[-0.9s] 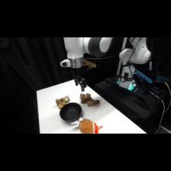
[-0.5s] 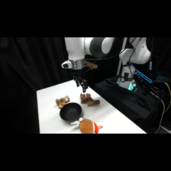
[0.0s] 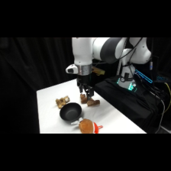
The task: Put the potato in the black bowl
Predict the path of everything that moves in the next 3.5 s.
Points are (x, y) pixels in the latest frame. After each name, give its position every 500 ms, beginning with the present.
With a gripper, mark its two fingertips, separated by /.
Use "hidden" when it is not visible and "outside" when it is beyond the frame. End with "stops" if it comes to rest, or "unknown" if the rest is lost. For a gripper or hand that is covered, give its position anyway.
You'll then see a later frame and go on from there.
brown potato plush with red hat: (88, 126) (88, 126) (86, 128) (84, 130) (81, 130) (77, 119) (71, 106) (70, 104)
black robot gripper: (81, 92)/(89, 100) (83, 106)/(91, 116) (82, 116)/(88, 124) (82, 126)/(85, 132) (80, 128)/(82, 133) (77, 118)/(79, 122) (70, 104)/(71, 108) (69, 102)/(69, 105)

